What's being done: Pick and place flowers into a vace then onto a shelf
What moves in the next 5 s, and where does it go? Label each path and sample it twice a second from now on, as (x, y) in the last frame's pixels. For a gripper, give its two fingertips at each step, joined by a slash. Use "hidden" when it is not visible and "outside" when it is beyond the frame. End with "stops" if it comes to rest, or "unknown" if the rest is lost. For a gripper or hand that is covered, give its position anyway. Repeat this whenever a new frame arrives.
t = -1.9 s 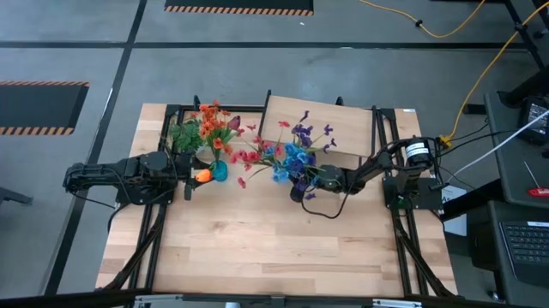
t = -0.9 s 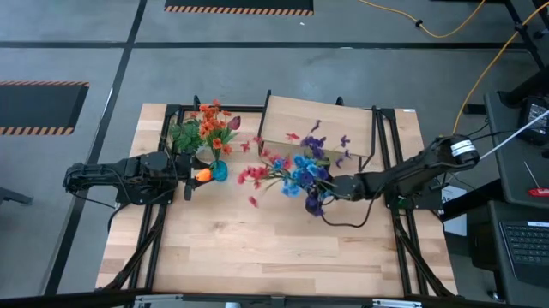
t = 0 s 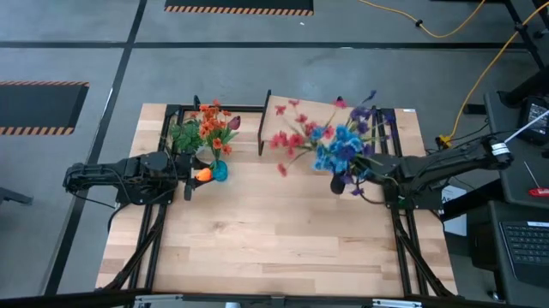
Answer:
clear vase with blue, pink and purple flowers: (332, 147) (358, 123) (368, 109) (372, 98) (374, 96) (371, 97) (371, 97) (372, 99) stops
robot's right gripper: (317, 158)/(320, 152) (339, 135)/(344, 130) (351, 125)/(357, 122) (358, 120)/(364, 118) (358, 119)/(366, 117) (353, 120)/(364, 115) (355, 121)/(365, 115) (362, 122)/(372, 117) (360, 128)/(369, 122) (363, 136)/(371, 128) (360, 159)/(363, 149)

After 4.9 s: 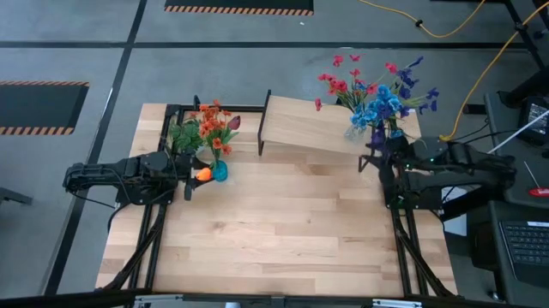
teal vase with orange flowers: (216, 141) (216, 141) (217, 142) (218, 142) (218, 142) (219, 142) (220, 141) (220, 140) (220, 139) (225, 143) (231, 147)
robot's left gripper: (215, 169)/(215, 179) (215, 166)/(216, 177) (213, 161)/(215, 171) (214, 163)/(217, 172) (216, 164)/(219, 173) (218, 164)/(221, 173) (222, 162)/(225, 171) (224, 162)/(227, 171) (225, 163)/(227, 170) (230, 165)/(232, 172) (238, 168)/(239, 176)
robot's right gripper: (361, 155)/(366, 145) (347, 165)/(347, 165) (344, 170)/(344, 169) stops

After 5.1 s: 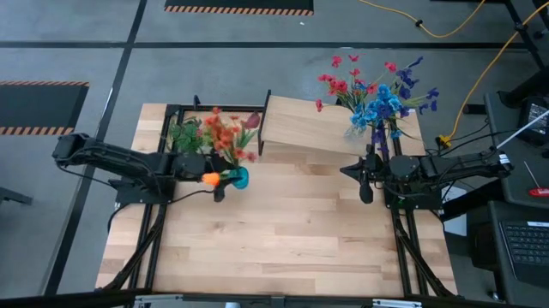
teal vase with orange flowers: (232, 148) (261, 131) (279, 96) (288, 86) stops
robot's left gripper: (241, 169)/(242, 177) (266, 153)/(267, 162) (282, 119)/(285, 126) (289, 107)/(292, 114) (287, 106)/(290, 114) (287, 106)/(291, 116) (288, 106)/(291, 117) (287, 106)/(290, 116) (276, 103)/(279, 115) (247, 131)/(248, 136) (230, 156)/(230, 156)

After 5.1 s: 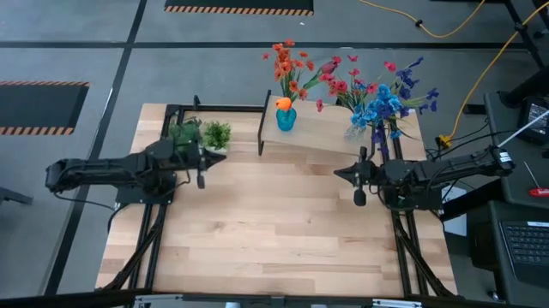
robot's right gripper: (334, 173)/(334, 172) (334, 173)/(334, 172) (336, 175)/(336, 174) (348, 179)/(348, 179) (345, 172)/(345, 171) (344, 173)/(344, 172) (344, 173)/(344, 172) (345, 178)/(345, 176) (346, 185)/(346, 184) stops

